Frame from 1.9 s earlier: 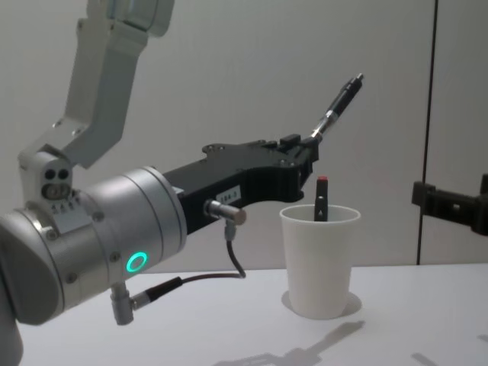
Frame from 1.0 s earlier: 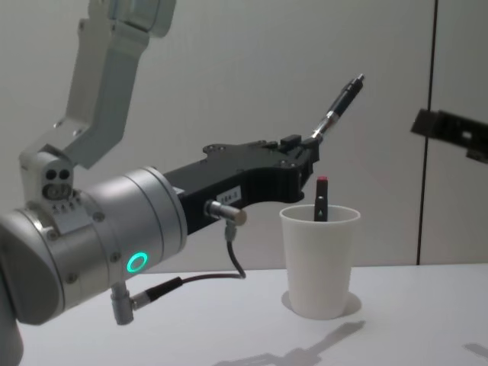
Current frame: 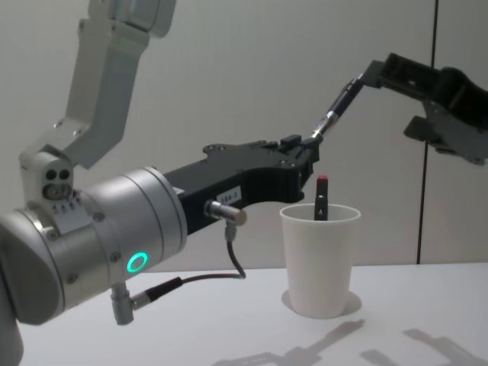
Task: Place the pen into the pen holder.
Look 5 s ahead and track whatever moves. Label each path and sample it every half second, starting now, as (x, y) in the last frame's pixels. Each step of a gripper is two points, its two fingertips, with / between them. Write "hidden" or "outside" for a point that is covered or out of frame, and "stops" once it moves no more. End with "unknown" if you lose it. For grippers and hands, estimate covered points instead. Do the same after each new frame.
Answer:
black and silver pen: (313, 140) (313, 140) (313, 140) (313, 140) (312, 141) (311, 152) (310, 165) (310, 168) (313, 168) (328, 165) (342, 159)
left gripper: (297, 147)/(313, 151) (297, 147)/(313, 151) (297, 147)/(313, 151) (297, 147)/(313, 151) (297, 147)/(313, 151) (295, 146)/(317, 152) (292, 146)/(322, 153) (278, 144)/(340, 155) (270, 143)/(347, 157) stops
right gripper: (366, 74)/(409, 128) (339, 74)/(382, 130) (318, 79)/(361, 133) (304, 86)/(346, 137) (305, 98)/(332, 130) (310, 104)/(327, 124) (315, 109)/(324, 120) (314, 109)/(323, 120) (315, 107)/(324, 118) (328, 104)/(337, 114) (346, 104)/(355, 114)

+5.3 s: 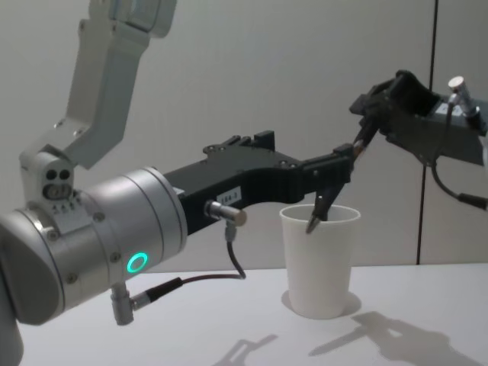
black and silver pen: (352, 156) (365, 153) (373, 147) (376, 139) (371, 134) (366, 129) (372, 137) (374, 144) (368, 147) (356, 145) (338, 145)
right gripper: (355, 105)/(364, 114) (370, 99)/(378, 107) (380, 91)/(389, 99) (380, 83)/(389, 91) (374, 78)/(382, 85) (368, 72)/(376, 79) (371, 81)/(380, 87) (372, 87)/(380, 92) (363, 90)/(372, 93) (350, 92)/(359, 94) (330, 92)/(340, 93)

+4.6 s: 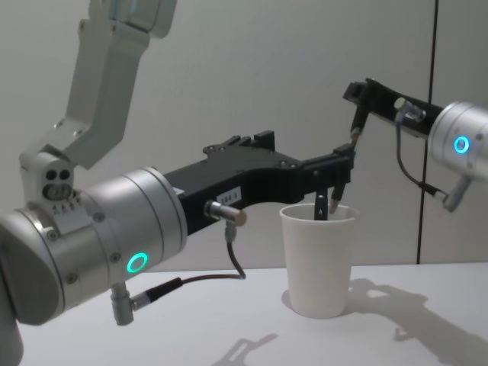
black and silver pen: (353, 145) (335, 146) (337, 193) (340, 240) stops
left gripper: (269, 143)/(348, 157) (269, 143)/(348, 157) (269, 143)/(348, 157) (269, 143)/(348, 157) (269, 143)/(348, 157) (269, 143)/(348, 157) (269, 143)/(348, 157) (269, 143)/(348, 157) (249, 149)/(325, 167) (201, 160)/(274, 182) (177, 164)/(248, 188)
right gripper: (348, 92)/(357, 94) (326, 92)/(335, 93) (310, 89)/(330, 90) (294, 86)/(324, 88) (281, 86)/(334, 88) (278, 86)/(335, 88) (285, 84)/(343, 85) (312, 78)/(371, 80) (335, 85)/(396, 87) (360, 120)/(422, 119) (388, 159)/(454, 154)

